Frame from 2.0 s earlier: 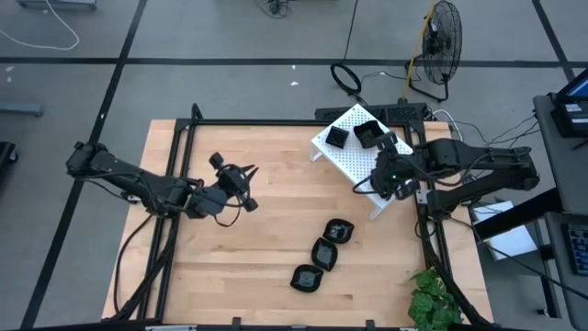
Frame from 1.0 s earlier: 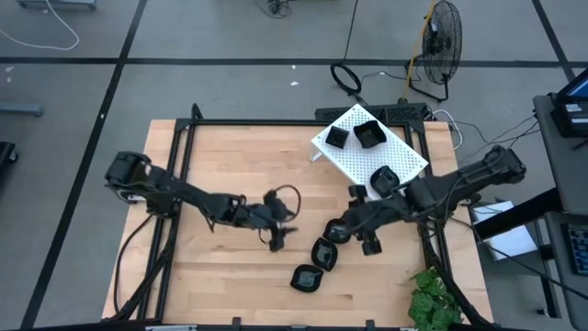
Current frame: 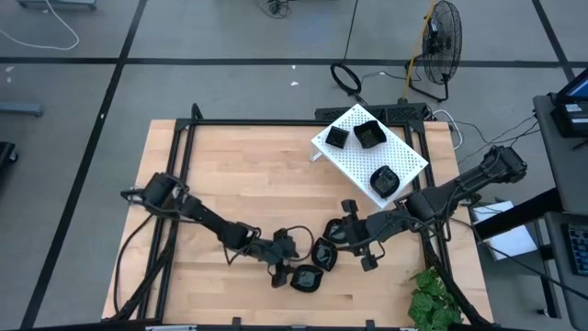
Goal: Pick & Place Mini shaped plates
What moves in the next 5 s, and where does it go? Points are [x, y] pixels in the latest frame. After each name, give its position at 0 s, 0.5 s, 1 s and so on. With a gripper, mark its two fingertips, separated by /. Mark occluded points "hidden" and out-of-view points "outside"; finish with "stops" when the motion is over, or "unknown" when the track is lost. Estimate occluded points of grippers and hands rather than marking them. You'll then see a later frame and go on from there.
black leaf-shaped plate: [307, 279] [306, 278] [302, 279] [297, 268] [295, 225] [299, 177] [302, 165] [301, 162] [300, 159] stops
robot's left gripper: [300, 258]/[300, 272] [300, 261]/[299, 274] [300, 264]/[300, 267] [297, 263]/[297, 264] [290, 208]/[290, 208] [289, 170]/[289, 170] [292, 158]/[292, 158] [293, 157]/[293, 157] stops
robot's right gripper: [333, 250]/[329, 239] [332, 251]/[328, 239] [332, 251]/[327, 239] [332, 251]/[327, 239] [319, 225]/[319, 213] [317, 188]/[321, 178] [316, 175]/[321, 166] [309, 176]/[314, 166] [310, 173]/[315, 164] [311, 170]/[316, 161] [312, 163]/[317, 156]

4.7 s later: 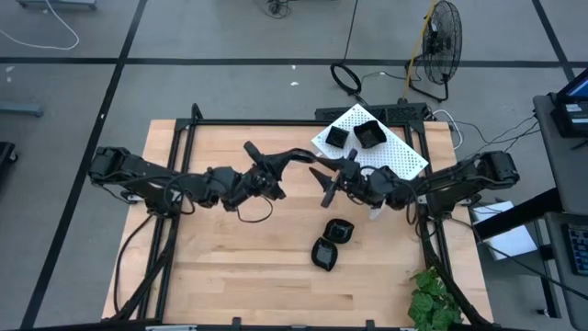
black leaf-shaped plate: [301, 155] [302, 157] [305, 163] [309, 165] [337, 166] [382, 172] [387, 179] [387, 176] [384, 180] [384, 182] hidden
robot's left gripper: [293, 152]/[293, 152] [295, 154]/[295, 154] [298, 161]/[299, 164] [273, 142]/[285, 157] [266, 147]/[275, 162] [278, 155]/[283, 169] [278, 159]/[282, 170] [279, 160]/[283, 171] [279, 161]/[282, 171] [286, 179]/[287, 192] [312, 229]/[311, 241]
robot's right gripper: [311, 166]/[317, 158] [313, 162]/[316, 156] [313, 162]/[313, 162] [316, 160]/[316, 160] [344, 161]/[344, 161] [396, 173]/[396, 173] [401, 183]/[401, 183] [397, 176]/[397, 176] [393, 177]/[397, 175] [361, 168]/[363, 162] [346, 200]/[345, 191]

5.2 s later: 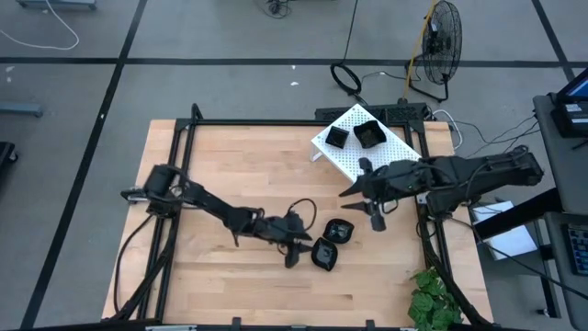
black leaf-shaped plate: [324, 254] [327, 256] [330, 258] [332, 258] [332, 258] [332, 258] [332, 258] [324, 257] [315, 254] [310, 252] [309, 253]
robot's left gripper: [313, 240]/[314, 249] [322, 248]/[324, 257] [321, 248]/[323, 256] [320, 248]/[322, 255] [320, 249]/[321, 257] [328, 256]/[328, 256] [329, 258]/[329, 259] [322, 258]/[322, 258] [304, 247]/[304, 248] [296, 245]/[299, 249] [296, 244]/[305, 253]

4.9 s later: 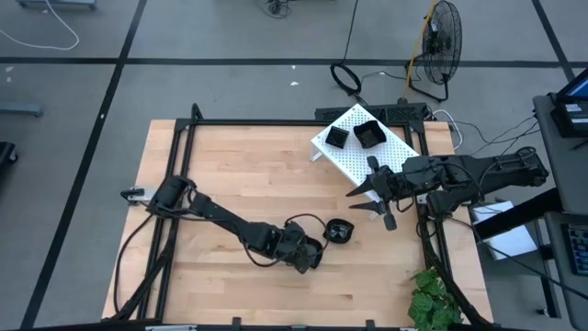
black leaf-shaped plate: [310, 253] [307, 255] [306, 223] [300, 178] [300, 167] [302, 169] [304, 172] [312, 172] [350, 165] [381, 177] [383, 183]
robot's left gripper: [295, 245]/[304, 253] [298, 247]/[301, 250] [301, 222]/[301, 222] [288, 166]/[288, 166] [291, 160]/[291, 160] [296, 164]/[296, 164] [297, 164]/[297, 164] [281, 161]/[294, 174] [251, 160]/[271, 174] [252, 148]/[265, 159] [249, 149]/[262, 159]
robot's right gripper: [350, 206]/[347, 196] [350, 206]/[347, 196] [347, 206]/[345, 197] [324, 189]/[326, 177] [315, 178]/[319, 166] [312, 176]/[315, 166] [315, 167]/[315, 166] [317, 166]/[317, 166] [360, 157]/[360, 157] [391, 177]/[391, 177] [393, 181]/[393, 181]

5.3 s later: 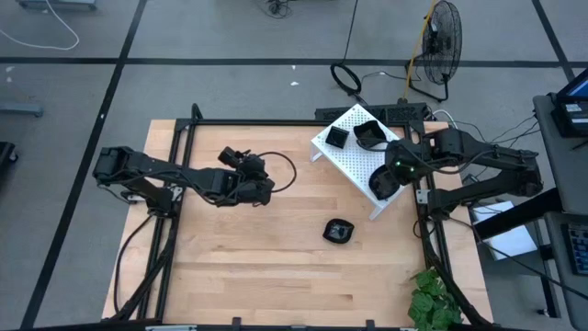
black leaf-shaped plate: [338, 231] [338, 231] [338, 231] [338, 231] [338, 231] [339, 232] [339, 232] [335, 235] [328, 228] [316, 199] [314, 195]
robot's left gripper: [251, 149]/[264, 159] [254, 149]/[266, 161] [287, 176]/[294, 191] [324, 208]/[329, 223] [325, 217]/[330, 231] [325, 215]/[330, 228] [327, 216]/[332, 228] [328, 224]/[329, 225] [328, 220]/[328, 220] [309, 181]/[309, 181] [305, 174]/[305, 174]
robot's right gripper: [393, 178]/[393, 178] [392, 179]/[398, 175] [384, 156]/[389, 149] [358, 176]/[357, 164] [356, 181]/[355, 169] [356, 180]/[355, 169] [356, 180]/[355, 169] [356, 180]/[355, 169] [356, 180]/[355, 169] [342, 184]/[342, 174] [319, 187]/[320, 177]

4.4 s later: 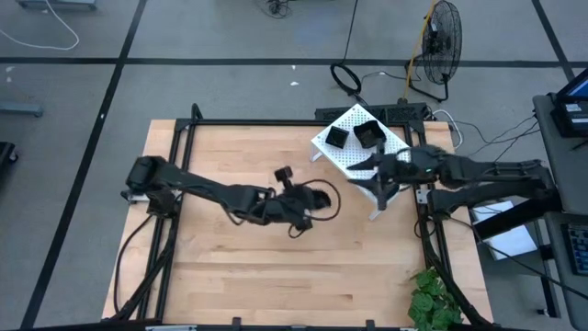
black leaf-shaped plate: [316, 200] [315, 196] [313, 192] [315, 190] [354, 188] [381, 180] [387, 179] [385, 182] stops
robot's left gripper: [313, 189]/[313, 190] [305, 174]/[305, 174] [306, 175]/[306, 175] [312, 186]/[312, 187] [286, 168]/[289, 174] [274, 159]/[277, 162] [261, 147]/[262, 148] [255, 149]/[257, 151] [233, 151]/[234, 153] [236, 193]/[236, 195] [235, 189]/[235, 191]
robot's right gripper: [349, 179]/[348, 168] [320, 187]/[322, 177] [317, 186]/[318, 177] [318, 181]/[318, 181] [353, 173]/[353, 173] [397, 171]/[397, 171] [397, 173]/[397, 173] [388, 170]/[394, 168] [405, 158]/[410, 153] [409, 159]/[412, 153] [394, 166]/[394, 158]

